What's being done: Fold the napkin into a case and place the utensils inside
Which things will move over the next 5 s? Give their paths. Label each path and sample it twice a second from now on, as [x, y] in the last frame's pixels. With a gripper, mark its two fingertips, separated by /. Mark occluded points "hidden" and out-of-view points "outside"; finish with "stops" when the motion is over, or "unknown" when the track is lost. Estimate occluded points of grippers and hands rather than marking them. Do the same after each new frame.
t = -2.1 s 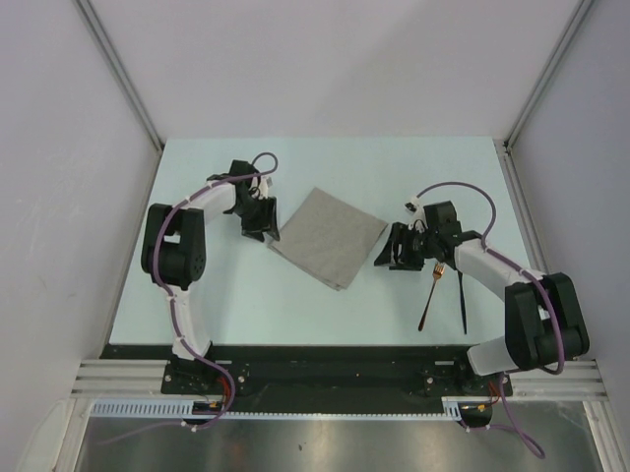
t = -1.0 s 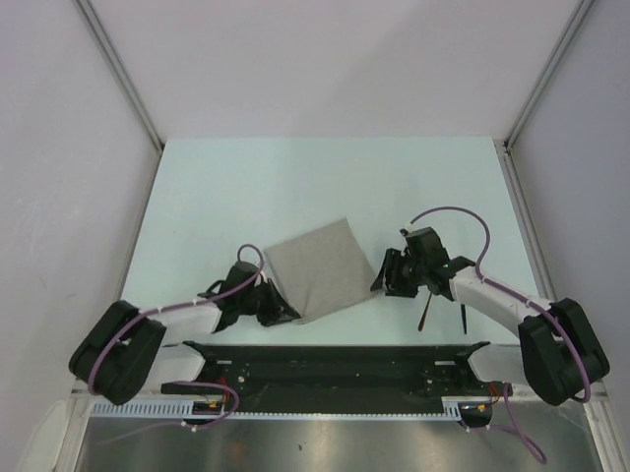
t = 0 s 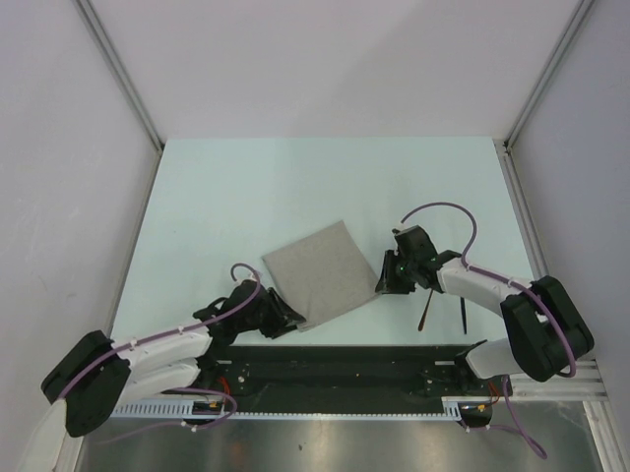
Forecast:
robot's left gripper: [297, 325]/[304, 319] [287, 312]/[296, 307] [281, 298]/[289, 294] [260, 278]/[264, 275] [259, 275]/[263, 272] [270, 274]/[275, 270] [281, 268]/[285, 265] [300, 267]/[305, 265] [310, 287]/[316, 286] [310, 296]/[316, 295] [297, 315]/[303, 314]
robot's right gripper: [376, 290]/[382, 291] [376, 286]/[378, 286] [362, 279]/[362, 279] [290, 261]/[290, 261] [276, 258]/[276, 258] [280, 248]/[290, 248] [327, 218]/[328, 218] [333, 225]/[333, 225] [336, 227]/[336, 227] [335, 225]/[335, 225] [314, 254]/[314, 254]

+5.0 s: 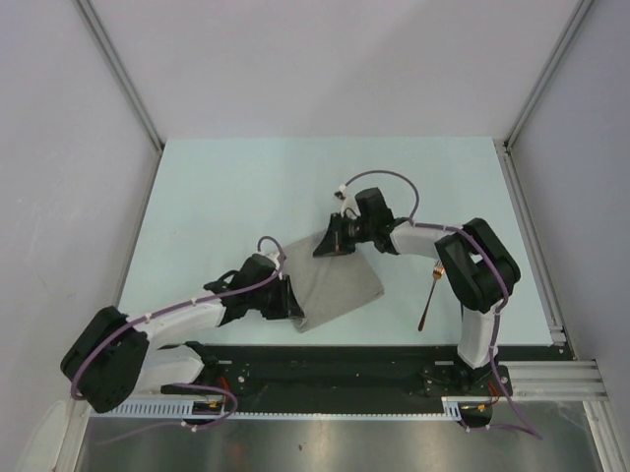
robot's left gripper: [297, 315]/[303, 314] [273, 268]/[283, 264] [270, 259]/[277, 257] [274, 258]/[274, 258] stops
robot's right gripper: [314, 254]/[314, 254] [308, 291]/[309, 292] [299, 299]/[301, 299] [299, 308]/[301, 308] [298, 310]/[299, 310] [301, 322]/[302, 322] [299, 321]/[300, 321] [297, 327]/[298, 327] [307, 278]/[311, 278] [325, 223]/[327, 224] [328, 231]/[330, 232]

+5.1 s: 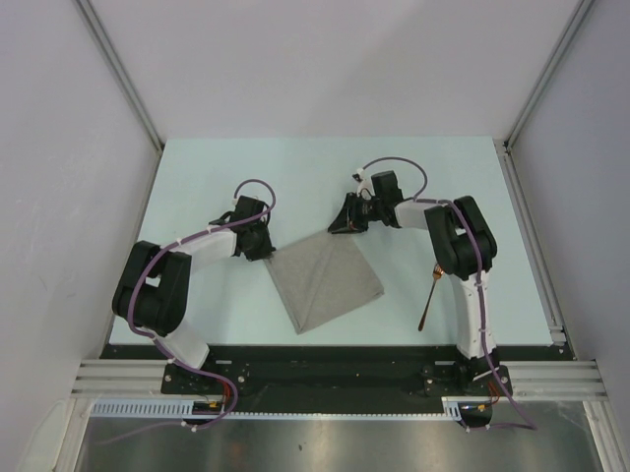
gray cloth napkin: [323, 277] [323, 277] [322, 277] [321, 277] [321, 277] [320, 276] [318, 273] [318, 273] [316, 273] [272, 277] [251, 282]
robot's left gripper: [270, 255]/[270, 255] [257, 244]/[270, 239] [239, 270]/[252, 261] [240, 269]/[252, 259] [240, 270]/[252, 260] [248, 273]/[261, 262] [264, 279]/[276, 270] [269, 270]/[279, 261] [271, 266]/[271, 266] [227, 237]/[227, 237] [184, 215]/[184, 215]
robot's right gripper: [329, 230]/[332, 231] [307, 263]/[324, 257] [288, 323]/[304, 309] [292, 325]/[302, 315] [294, 330]/[301, 323] [299, 323]/[299, 323] [293, 313]/[293, 313] [295, 315]/[295, 315] [295, 312]/[295, 312] [238, 305]/[238, 305] [191, 296]/[191, 296]

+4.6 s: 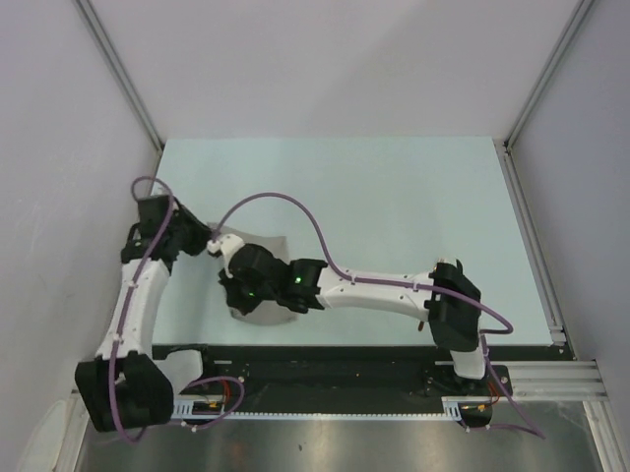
gray cloth napkin: [258, 276] [250, 282] [242, 288] [250, 289] [254, 289] [259, 290] [272, 281] [281, 274] stops
robot's left gripper: [219, 235]/[219, 235] [191, 215]/[191, 215] [272, 248]/[272, 248] [293, 240]/[302, 238] [238, 228]/[257, 220] [210, 256]/[230, 245] [225, 263]/[242, 250] [167, 254]/[185, 233] [124, 265]/[140, 236] [132, 266]/[149, 238] [133, 266]/[151, 238]
robot's right gripper: [230, 304]/[230, 304] [199, 296]/[199, 296] [284, 309]/[284, 309] [305, 321]/[307, 321] [300, 291]/[312, 289] [300, 274]/[307, 272] [320, 258]/[320, 258] [302, 245]/[323, 241] [228, 271]/[247, 267] [235, 277]/[254, 273] [233, 289]/[253, 282]

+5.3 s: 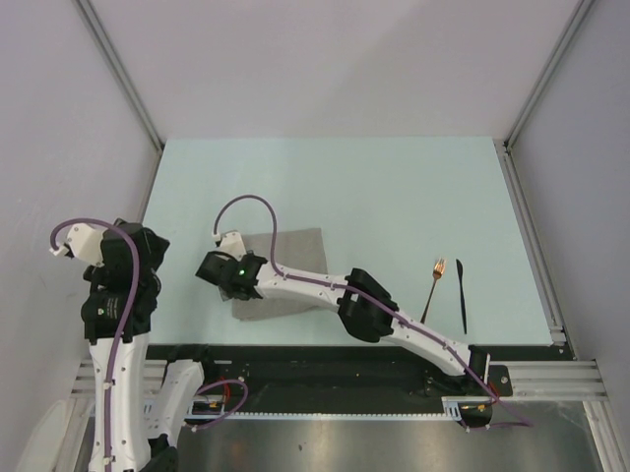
gray cloth napkin: [281, 274] [281, 274] [283, 274] [298, 273] stops
robot's left gripper: [133, 266]/[150, 238] [132, 268]/[149, 239] [151, 266]/[170, 241] [204, 260]/[212, 253] [237, 270]/[242, 266] [258, 274]/[262, 271] [271, 276]/[274, 273] [273, 272]/[277, 270] [272, 269]/[276, 267] [225, 265]/[239, 256] [221, 275]/[224, 271]
robot's right gripper: [234, 290]/[253, 284] [240, 289]/[252, 286] [249, 286]/[249, 286] [277, 284]/[277, 284] [280, 277]/[280, 277] [283, 281]/[283, 281] [284, 287]/[290, 289] [275, 276]/[290, 270] [282, 282]/[292, 276] stops

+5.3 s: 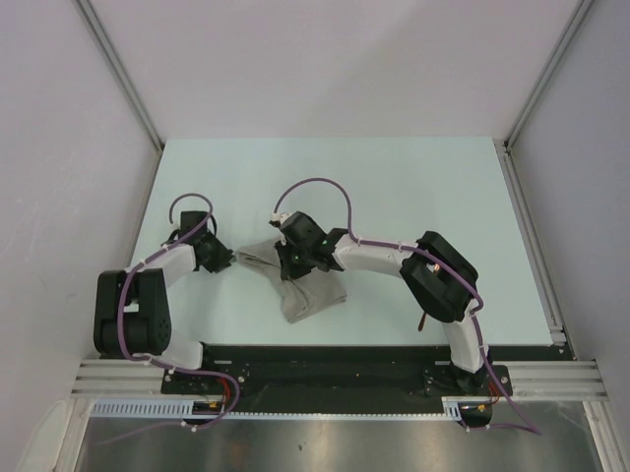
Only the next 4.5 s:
robot's left gripper: [231, 263]/[234, 260] [252, 258]/[254, 256] [268, 247]/[271, 245] [283, 245]/[286, 243] [273, 236]/[286, 231] [282, 236]/[298, 235] [283, 239]/[298, 239] [287, 241]/[300, 241] [290, 237]/[290, 237] [279, 235]/[279, 235]
robot's right gripper: [284, 277]/[284, 277] [290, 278]/[290, 278] [295, 279]/[296, 279] [298, 283]/[304, 284] [300, 287]/[308, 287] [299, 289]/[307, 289] [303, 296]/[311, 295] [299, 298]/[306, 297] [302, 306]/[305, 306] [291, 305]/[291, 305]

